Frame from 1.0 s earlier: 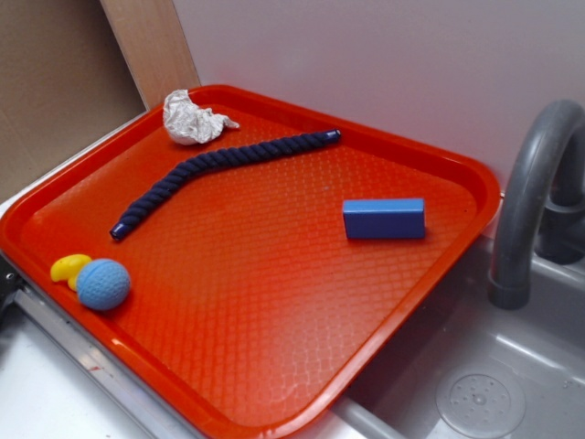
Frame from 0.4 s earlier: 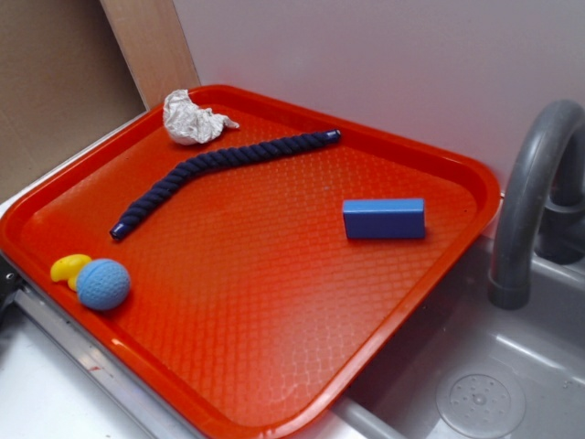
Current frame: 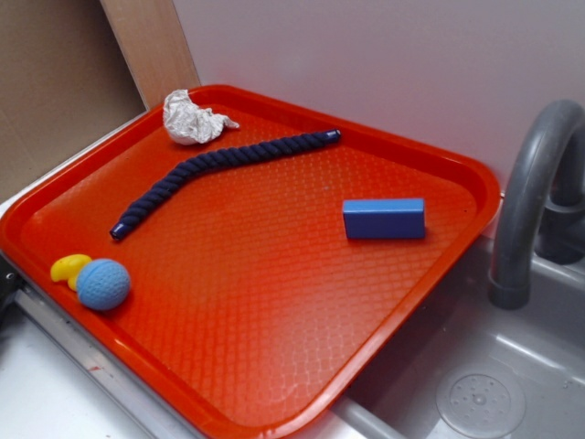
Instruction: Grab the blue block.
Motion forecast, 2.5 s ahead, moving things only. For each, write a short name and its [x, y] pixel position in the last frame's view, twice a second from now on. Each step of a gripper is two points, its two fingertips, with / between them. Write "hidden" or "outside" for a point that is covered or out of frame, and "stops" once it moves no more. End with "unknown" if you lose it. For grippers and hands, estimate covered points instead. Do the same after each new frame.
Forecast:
black robot gripper: outside [148, 88]/[142, 37] [285, 179]/[282, 119] [311, 207]/[306, 145] [337, 234]/[331, 170] [362, 262]/[355, 196]

